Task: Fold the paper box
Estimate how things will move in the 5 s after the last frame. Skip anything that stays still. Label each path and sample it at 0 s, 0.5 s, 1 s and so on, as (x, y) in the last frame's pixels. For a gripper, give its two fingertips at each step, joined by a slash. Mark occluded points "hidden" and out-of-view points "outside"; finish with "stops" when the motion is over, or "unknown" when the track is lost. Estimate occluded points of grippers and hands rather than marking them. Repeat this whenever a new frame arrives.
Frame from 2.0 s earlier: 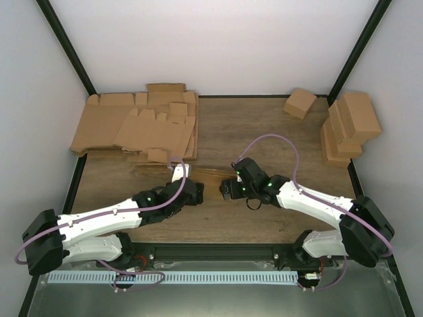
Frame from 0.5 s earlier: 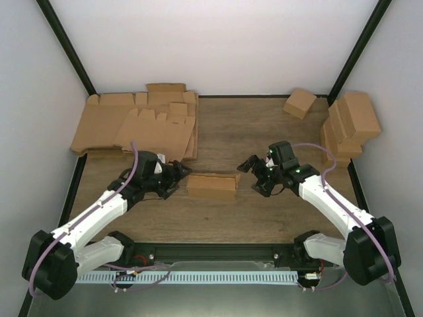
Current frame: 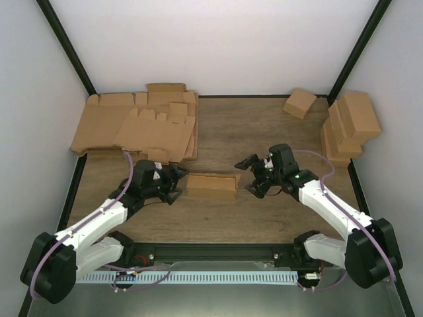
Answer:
robot's left gripper: (182, 190)/(190, 170) (184, 189)/(189, 172) (186, 187)/(189, 173) (186, 186)/(187, 179) (186, 185)/(187, 183) (181, 190)/(185, 180) (183, 173)/(195, 166) (183, 181)/(195, 177) (186, 182)/(194, 180) (187, 181)/(195, 179) (189, 180)/(196, 178)
robot's right gripper: (235, 165)/(246, 186) (231, 174)/(241, 194) (230, 176)/(238, 192) (231, 180)/(236, 191) (231, 183)/(236, 191) (228, 172)/(240, 185) (237, 171)/(245, 174) (234, 179)/(240, 180) (234, 183)/(234, 183) (233, 187)/(234, 187) (237, 189)/(239, 190)

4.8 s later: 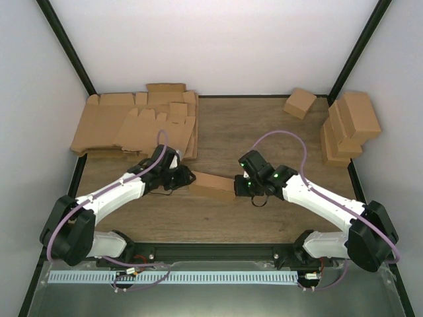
robot's right gripper: (235, 188)/(236, 188) (237, 191)/(238, 191) (230, 188)/(242, 188) (236, 183)/(241, 184) (237, 187)/(240, 187) (237, 189)/(237, 189) (232, 185)/(245, 187) (238, 186)/(247, 192) (240, 186)/(246, 192) (239, 187)/(244, 193) (239, 189)/(242, 193)

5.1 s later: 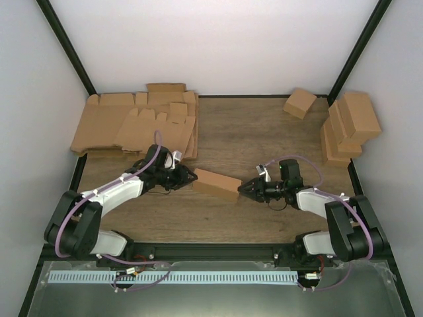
brown cardboard box: (217, 184) (217, 184) (216, 185) (215, 190) (215, 196) (215, 198) (214, 197) (213, 195) (213, 195) (213, 191) (237, 151)
robot's left gripper: (192, 181)/(197, 178) (187, 183)/(196, 178) (189, 184)/(195, 180) (174, 200)/(190, 191) (178, 207)/(190, 201) (186, 205)/(193, 201) (190, 203)/(192, 202) (188, 203)/(190, 202) (188, 203)/(190, 202) (187, 204)/(191, 202) (174, 169)/(187, 165)
robot's right gripper: (239, 189)/(242, 192) (241, 184)/(250, 188) (234, 188)/(244, 191) (232, 212)/(245, 214) (230, 200)/(245, 202) (230, 204)/(244, 208) (233, 202)/(245, 208) (232, 199)/(240, 206) (231, 200)/(240, 208) (232, 201)/(238, 206) (240, 161)/(245, 167)

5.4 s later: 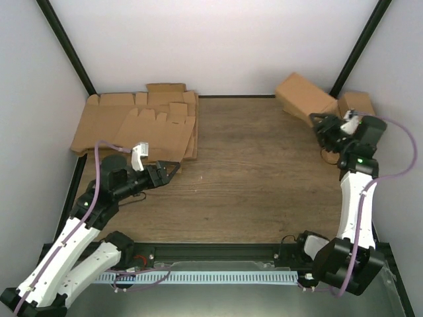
brown cardboard box: (306, 100) (363, 93) (371, 101) (375, 104) (371, 105) (370, 106) stops
robot's left gripper: (166, 168)/(180, 165) (174, 173)/(188, 169) (176, 175)/(190, 170) (177, 176)/(192, 171) (179, 177)/(194, 171) (178, 177)/(193, 171) (176, 175)/(191, 170) (161, 153)/(182, 156) (139, 152)/(165, 152) (124, 147)/(150, 146) (125, 146)/(150, 147)
robot's right gripper: (310, 115)/(313, 125) (355, 107)/(353, 121) (364, 108)/(360, 122) (372, 109)/(368, 122) (369, 108)/(364, 125) (369, 106)/(360, 132) (367, 109)/(364, 138) (271, 131)/(292, 133) (267, 156)/(291, 151) (271, 153)/(293, 148) (274, 148)/(297, 145)

